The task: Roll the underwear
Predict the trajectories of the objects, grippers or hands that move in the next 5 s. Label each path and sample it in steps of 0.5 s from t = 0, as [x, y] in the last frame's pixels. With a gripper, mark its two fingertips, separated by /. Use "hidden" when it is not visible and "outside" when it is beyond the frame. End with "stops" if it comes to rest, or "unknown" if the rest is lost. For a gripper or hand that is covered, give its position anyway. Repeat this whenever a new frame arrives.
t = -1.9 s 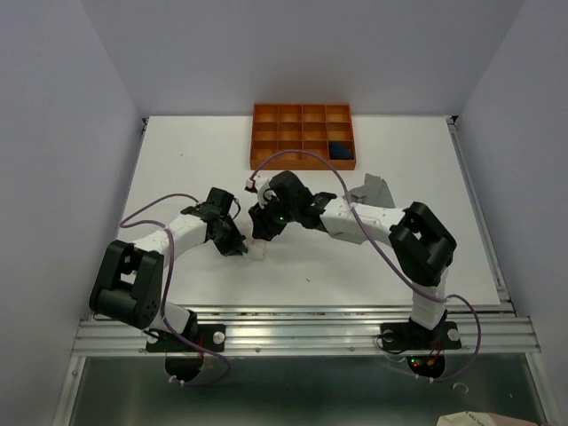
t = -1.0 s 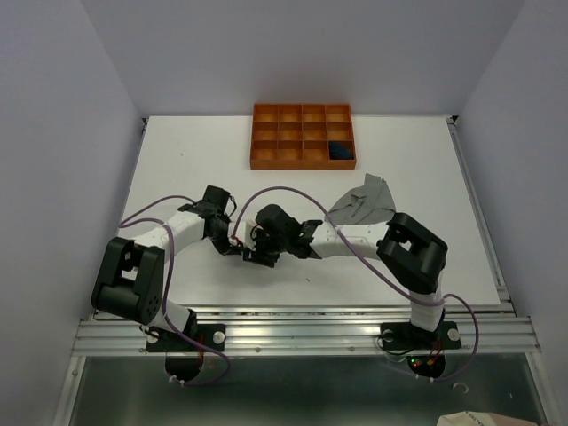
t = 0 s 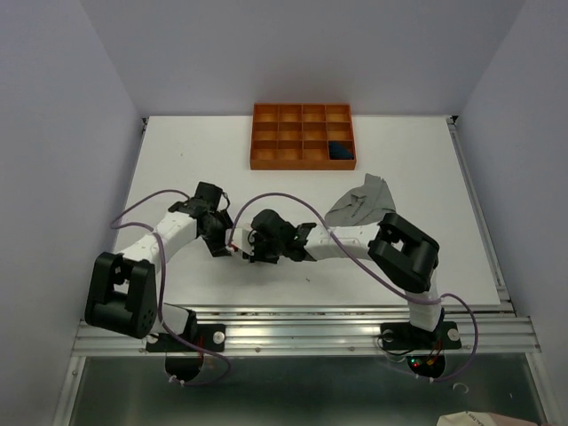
robot's left gripper: [230, 253]/[242, 245] [227, 234]/[230, 233] [237, 245]/[240, 244] [242, 246]/[243, 246] [244, 244]/[244, 244] [247, 243]/[247, 243] [247, 242]/[247, 242] [227, 233]/[240, 225] [227, 267]/[243, 256] [239, 258]/[242, 255] [240, 252]/[240, 252]
robot's right gripper: [255, 258]/[255, 256] [256, 272]/[256, 269] [253, 274]/[254, 272] [249, 278]/[249, 276] [245, 277]/[246, 275] [255, 263]/[257, 262] [256, 262]/[258, 262] [256, 262]/[258, 262] [256, 262]/[258, 263] [256, 262]/[258, 263] [259, 247]/[266, 244]

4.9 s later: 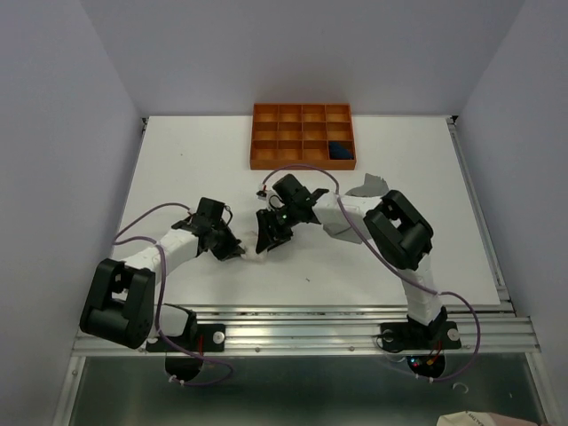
robot's left gripper: [241, 252]/[241, 252] [241, 252]/[241, 252] [241, 252]/[241, 252] [241, 252]/[241, 252] [243, 251]/[243, 251] [243, 251]/[243, 251] [237, 245]/[243, 241] [234, 231]/[239, 228] [236, 234]/[241, 231] [235, 239]/[242, 235] [227, 236]/[241, 228]
robot's right gripper: [257, 251]/[264, 250] [257, 252]/[263, 243] [246, 262]/[250, 250] [249, 263]/[252, 252] [252, 261]/[254, 249] [255, 251]/[255, 251] [254, 255]/[254, 255] [254, 261]/[254, 261] [258, 256]/[258, 256] [259, 252]/[259, 252] [262, 249]/[262, 249]

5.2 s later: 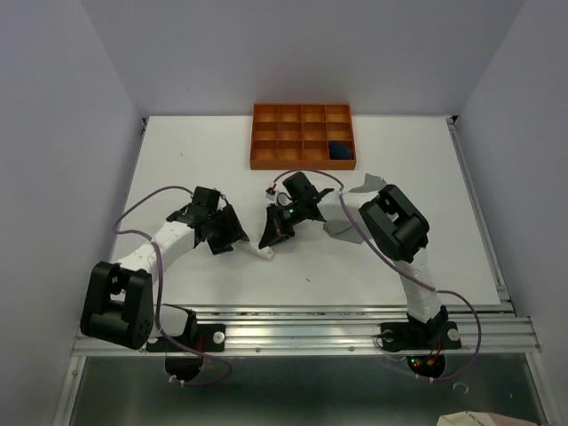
white underwear: [256, 249] [257, 248] [259, 246] [260, 243] [261, 242] hidden hidden hidden hidden hidden [277, 221]
robot's left gripper: [233, 247]/[248, 239] [240, 247]/[253, 238] [245, 245]/[254, 238] [251, 239]/[251, 239] [251, 239]/[251, 239] [251, 239]/[251, 239] [252, 239]/[252, 239] [252, 239]/[252, 239] [246, 243]/[253, 237] [241, 234]/[253, 225] [228, 201]/[249, 186]
robot's right gripper: [262, 247]/[262, 247] [264, 243]/[264, 243] [265, 242]/[265, 242] [265, 233]/[270, 234] [253, 232]/[261, 221] [253, 246]/[259, 233] [254, 250]/[260, 237] [255, 248]/[260, 237] [257, 242]/[261, 235] [260, 245]/[265, 239] [280, 222]/[285, 218]

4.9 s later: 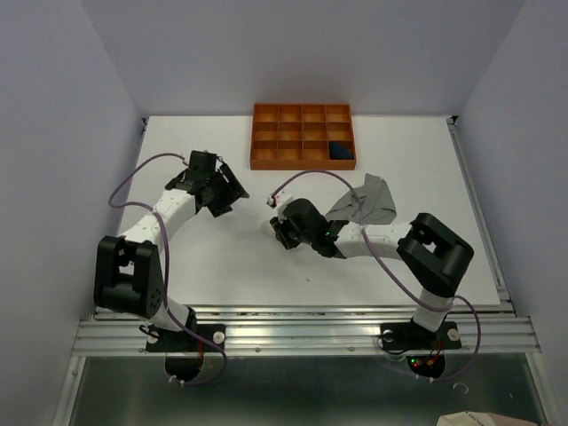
white underwear: [273, 230] [291, 182] [320, 137] [337, 127] [332, 125] [323, 132] [318, 137] [313, 143] [313, 148] stops
robot's left gripper: [232, 208]/[248, 195] [225, 170]/[247, 156] [231, 144]/[253, 137] [242, 153]/[261, 149] [250, 153]/[259, 151] stops
robot's right gripper: [277, 234]/[282, 230] [294, 183]/[298, 180] [324, 133]/[329, 131] [341, 129]/[346, 127] [337, 126]/[342, 122] [329, 133]/[333, 129] [318, 147]/[321, 143] [312, 150]/[316, 147] [311, 157]/[315, 154] [313, 160]/[317, 157] [316, 161]/[319, 158]

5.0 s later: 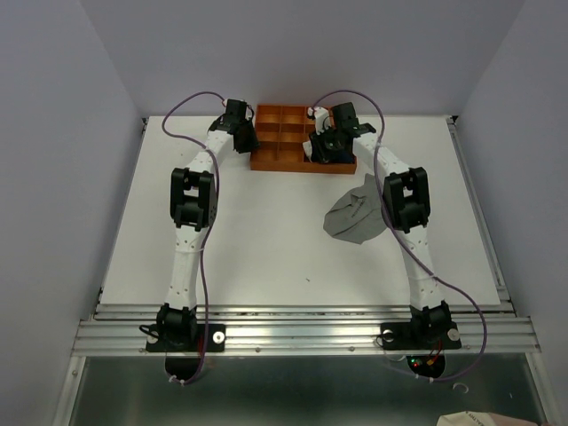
robot's left gripper: [251, 150]/[257, 148] [252, 150]/[257, 148] [252, 149]/[257, 148] [252, 149]/[257, 148] [252, 149]/[257, 148] [252, 149]/[257, 148] [251, 149]/[256, 147] [251, 149]/[256, 147] [247, 151]/[258, 147] [238, 126]/[260, 116] [226, 139]/[250, 127]
robot's right gripper: [316, 160]/[319, 158] [314, 161]/[320, 156] [312, 157]/[321, 150] [307, 143]/[317, 135] [302, 143]/[312, 136] [305, 146]/[307, 145] [305, 148]/[305, 148] [305, 154]/[306, 153] [304, 152]/[314, 145] [304, 114]/[328, 101] [341, 158]/[370, 156]

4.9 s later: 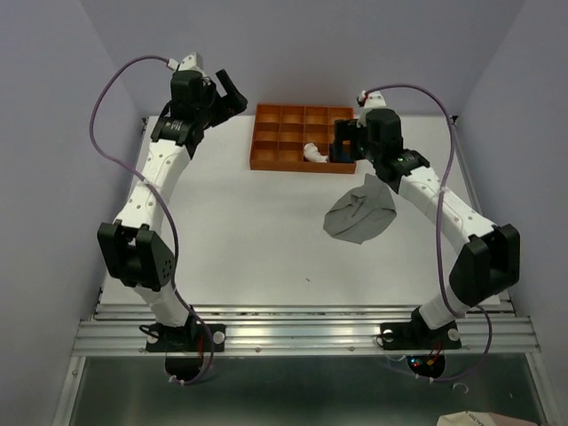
gray underwear: [360, 211] [360, 211] [360, 211] [360, 211] [359, 213] [358, 214] [358, 216] [358, 219] [358, 219] [353, 220] [326, 219]
robot's left gripper: [222, 114]/[246, 102] [268, 211]/[293, 205] [304, 226]/[326, 225] [320, 228]/[330, 228] [329, 229]/[329, 229] [325, 233]/[325, 233] [325, 237]/[325, 237] [315, 234]/[328, 232] [322, 235]/[330, 234] [324, 237]/[324, 237] [318, 197]/[318, 197]
robot's right gripper: [336, 142]/[365, 139] [344, 220]/[371, 221] [352, 232]/[375, 235] [352, 234]/[373, 237] [353, 236]/[371, 239] [361, 239]/[361, 239] [357, 242]/[357, 242] [356, 248]/[356, 248] [356, 248]/[356, 248] [351, 242]/[351, 242] [344, 212]/[344, 212]

